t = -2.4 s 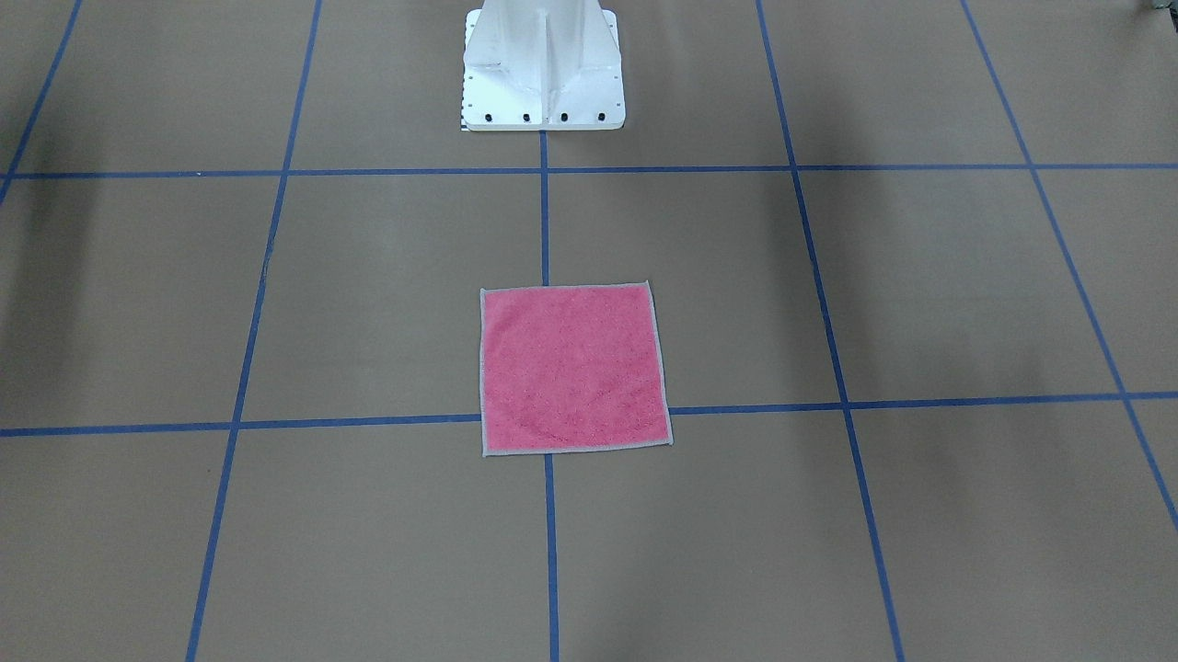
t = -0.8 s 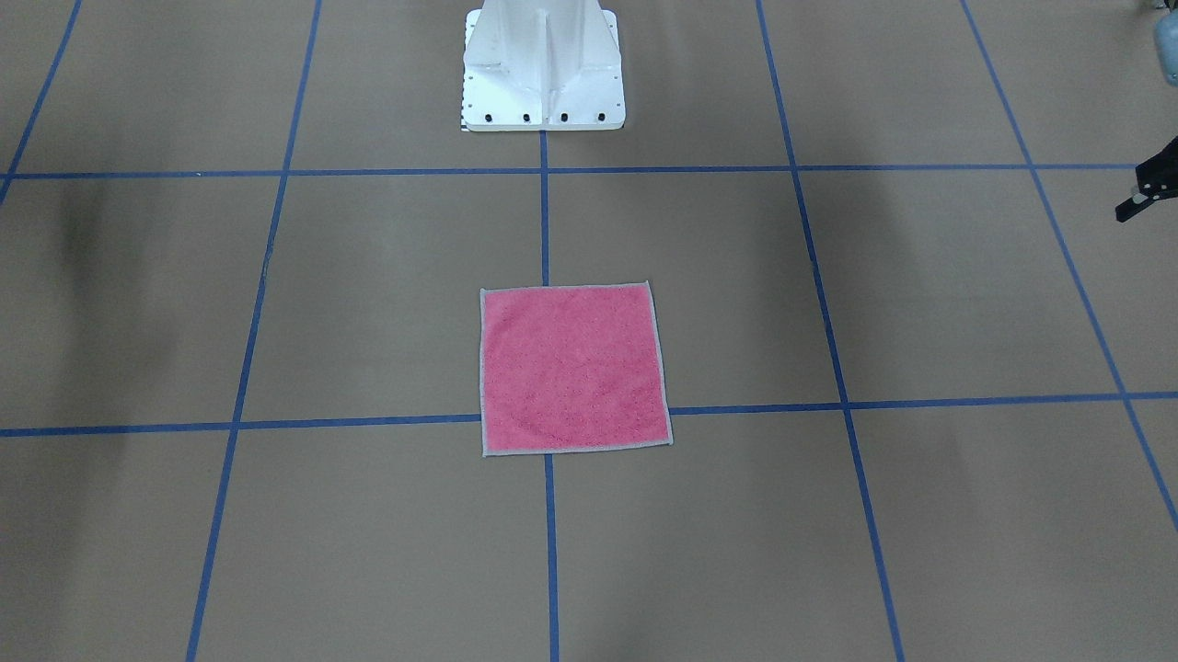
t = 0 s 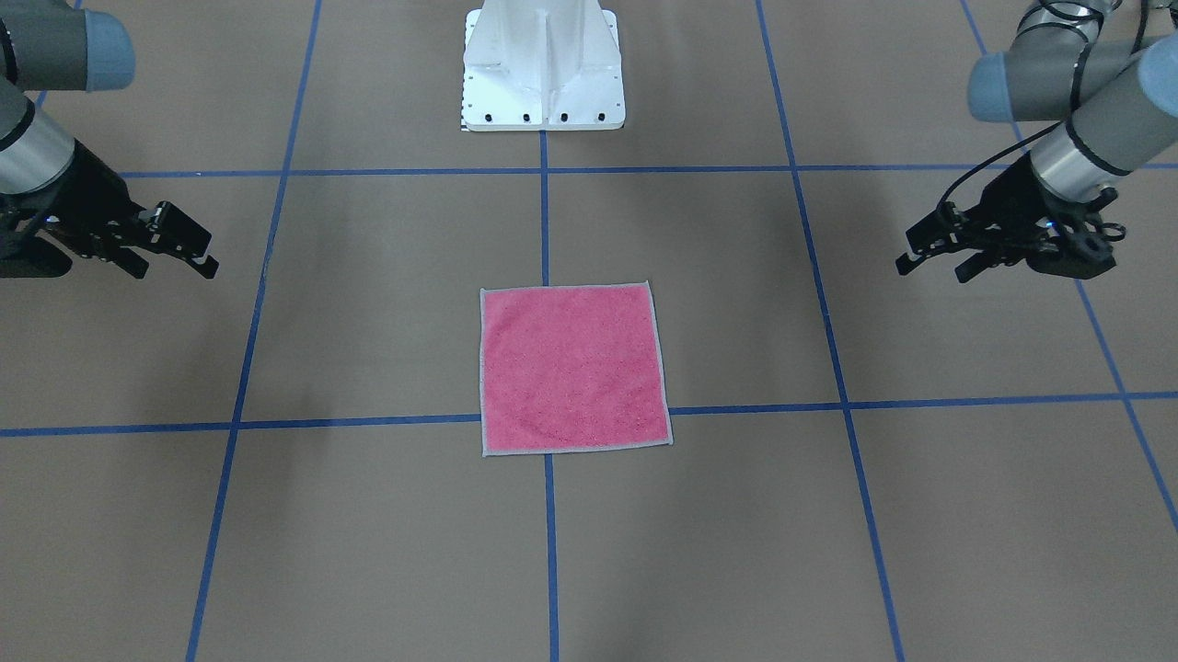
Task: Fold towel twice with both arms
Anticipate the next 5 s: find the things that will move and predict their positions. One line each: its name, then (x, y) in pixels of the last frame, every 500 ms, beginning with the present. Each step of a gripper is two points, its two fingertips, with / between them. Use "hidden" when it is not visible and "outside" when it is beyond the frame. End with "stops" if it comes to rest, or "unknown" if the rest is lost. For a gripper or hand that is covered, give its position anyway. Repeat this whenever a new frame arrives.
robot's left gripper: (958, 279)/(903, 271) (833, 283)/(783, 287) (728, 277)/(682, 288) (673, 284)/(633, 298) (658, 291)/(636, 300) (653, 294)/(634, 301) (643, 293)/(636, 295) stops
robot's right gripper: (214, 274)/(149, 274) (342, 269)/(284, 260) (410, 260)/(355, 248) (419, 259)/(363, 248) (420, 259)/(364, 248) (421, 260)/(365, 249) (421, 260)/(366, 249) (428, 264)/(373, 251) (469, 285)/(419, 267) (495, 298)/(455, 280) (496, 296)/(464, 283)

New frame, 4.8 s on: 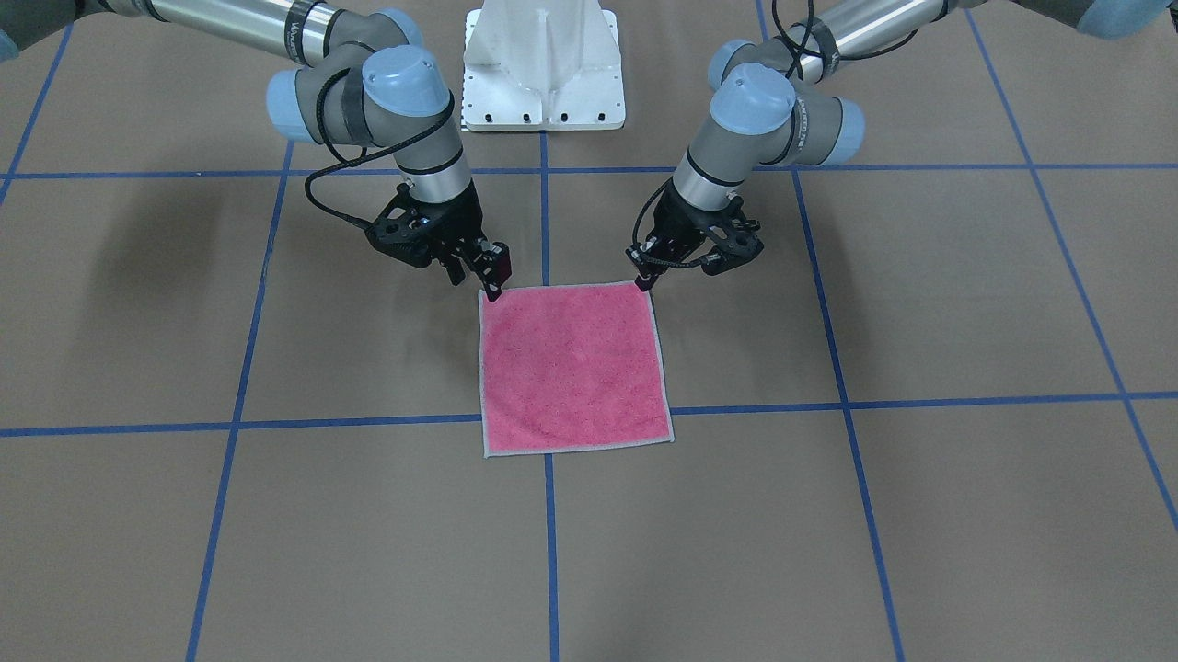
pink and grey towel: (572, 368) (572, 368) (572, 368) (572, 368) (572, 368) (572, 368) (572, 367) (562, 349) (552, 332) (545, 320) (543, 326)
robot's left gripper: (638, 291)/(638, 291) (639, 291)/(639, 291) (640, 291)/(640, 291) (641, 291)/(641, 291) (641, 291)/(641, 291) (641, 292)/(641, 292) (640, 292)/(640, 292) (639, 291)/(639, 291) (626, 271)/(626, 271) (621, 256)/(621, 256) (624, 268)/(624, 268)
robot's right gripper: (496, 298)/(461, 283) (491, 294)/(471, 286) (492, 295)/(469, 285) (491, 297)/(468, 287) (500, 302)/(477, 292) (499, 303)/(479, 294) (485, 295)/(484, 295) (484, 294)/(483, 293) (475, 263)/(474, 263) (472, 233)/(471, 233) (459, 255)/(458, 255)

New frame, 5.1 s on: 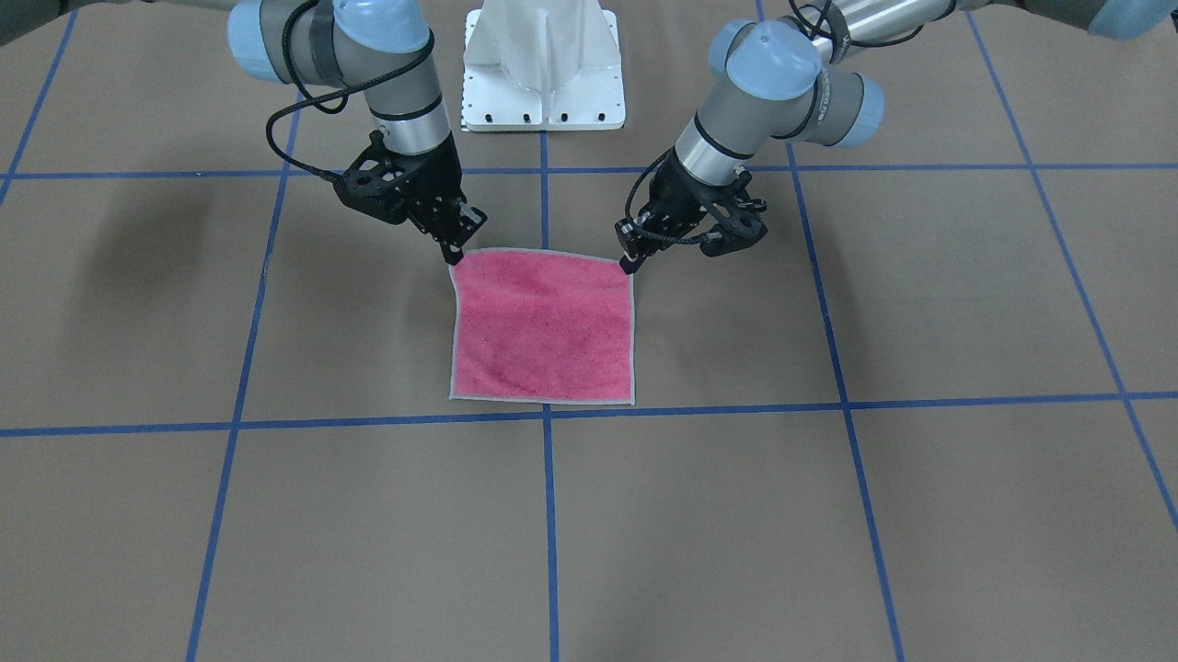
pink and grey towel: (543, 327) (541, 338) (539, 349) (538, 357) (539, 361) stops
robot's left gripper: (623, 272)/(623, 272) (615, 300)/(615, 300) (615, 323)/(615, 323) (618, 340)/(618, 340) (616, 348)/(616, 348) (616, 357)/(616, 357) (619, 362)/(619, 362) (625, 374)/(624, 374) (654, 390)/(622, 407) (653, 385)/(613, 405) (646, 352)/(593, 371)
robot's right gripper: (456, 261)/(456, 261) (445, 279)/(444, 278) (441, 298)/(440, 298) (444, 320)/(443, 320) (448, 336)/(448, 336) (447, 343)/(446, 342) (450, 352)/(450, 352) (453, 364)/(440, 358) (459, 381)/(408, 357) (461, 377)/(403, 355) (424, 365)/(358, 354)

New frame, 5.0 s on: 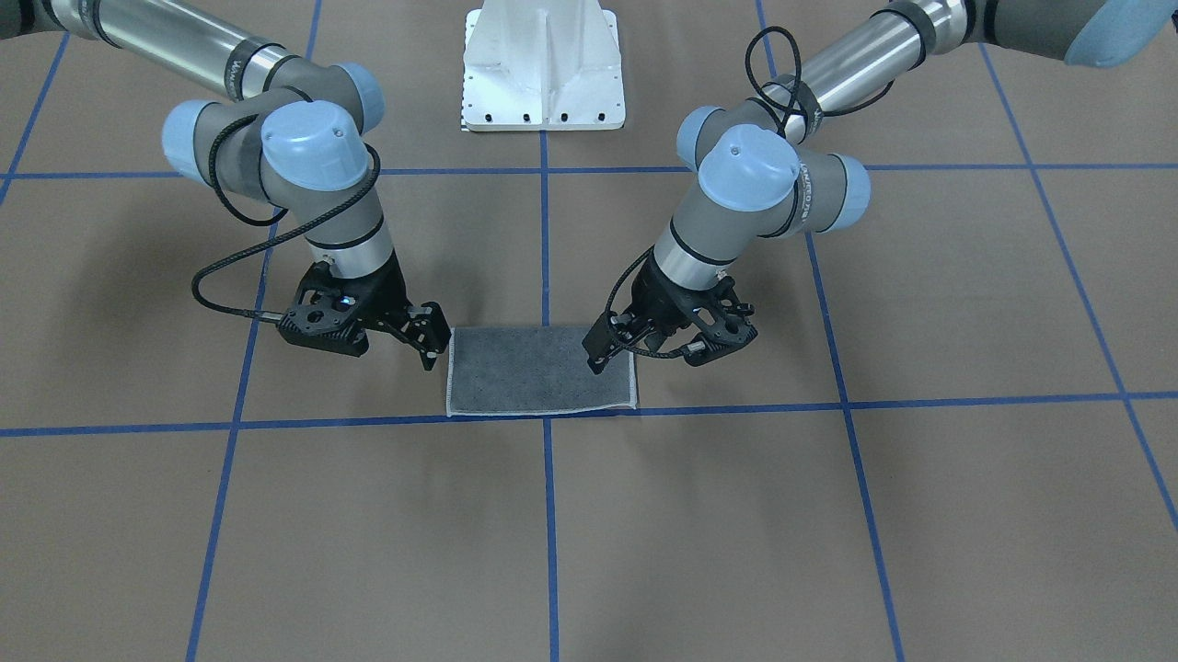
robot's left gripper: (646, 354)/(593, 373) (648, 337)/(600, 352) (643, 330)/(602, 342) (634, 330)/(611, 337) (632, 332)/(617, 337) (634, 332)/(619, 337) (632, 332)/(621, 335) (632, 331)/(618, 335) (630, 331)/(616, 335) stops
robot's right gripper: (430, 366)/(365, 353) (352, 365)/(279, 366) (269, 368)/(192, 380) (259, 368)/(181, 381) stops

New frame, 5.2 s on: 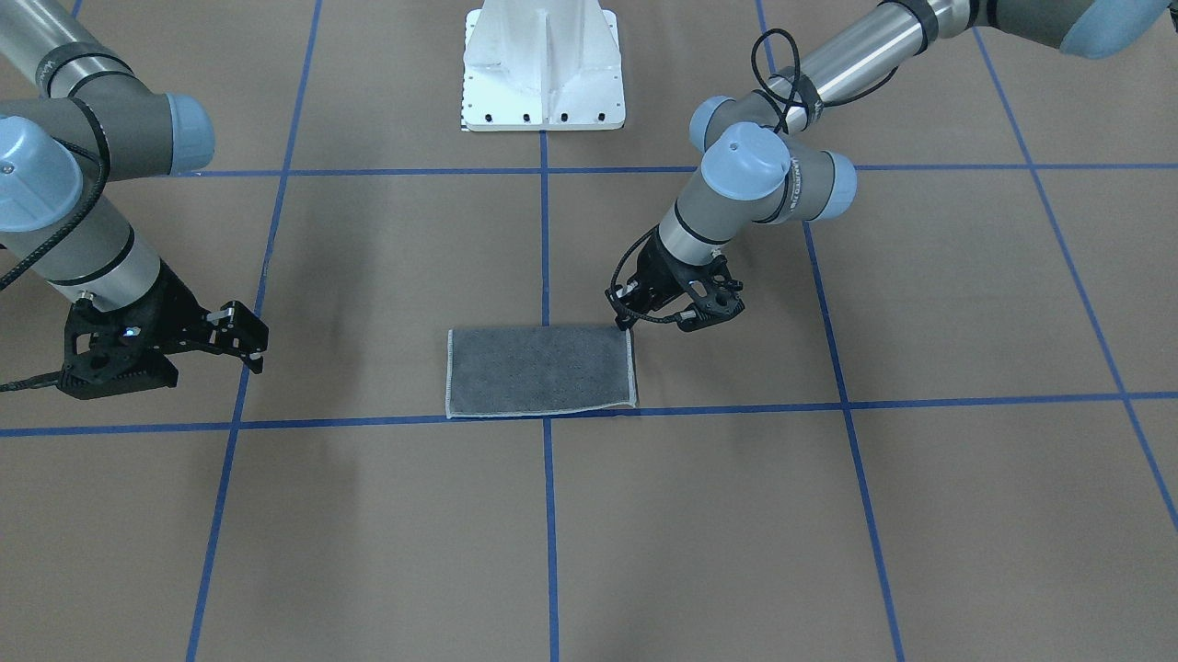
pink and grey towel: (541, 370) (563, 362) (585, 354) (601, 348) (584, 350) (567, 351) (550, 354) (535, 365) (531, 375) stops
robot's left gripper: (619, 330)/(618, 330) (628, 318)/(627, 318) (671, 299)/(670, 299) (674, 303)/(673, 303) (627, 296)/(627, 296) (568, 297)/(568, 297) (525, 309)/(524, 309) (497, 325)/(496, 325) (501, 346)/(500, 346) (499, 367)/(499, 367) (497, 384)/(497, 385)
robot's right gripper: (259, 368)/(180, 381) (250, 365)/(172, 378) (170, 359)/(88, 375) (81, 351)/outside stops

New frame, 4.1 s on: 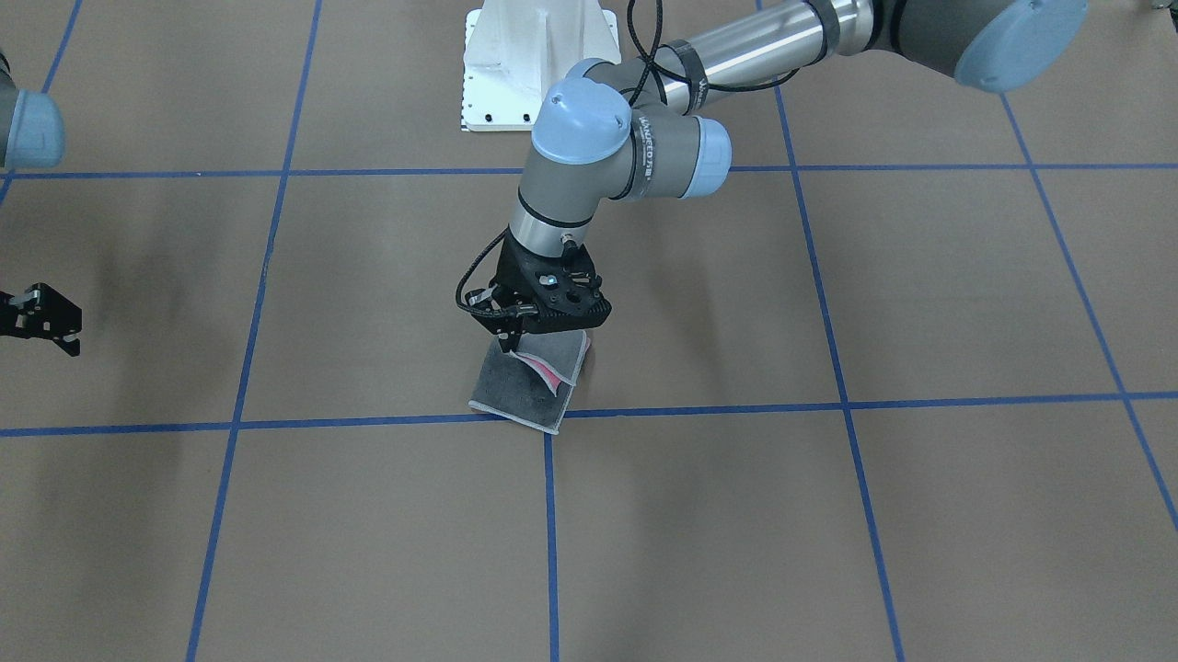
robot's left gripper: (503, 351)/(502, 351) (496, 370)/(496, 370) (501, 391)/(501, 391) (522, 408)/(522, 408) (506, 385)/(505, 385) (488, 373)/(487, 373) (490, 379)/(486, 381) (480, 388)/(454, 396) (489, 363)/(419, 381) (573, 311)/(498, 319) (772, 269)/(694, 265)
robot's right gripper: (74, 351)/outside (75, 352)/outside (75, 352)/outside (75, 352)/outside (75, 353)/outside (75, 353)/outside (76, 353)/outside (77, 353)/outside (71, 352)/outside outside outside

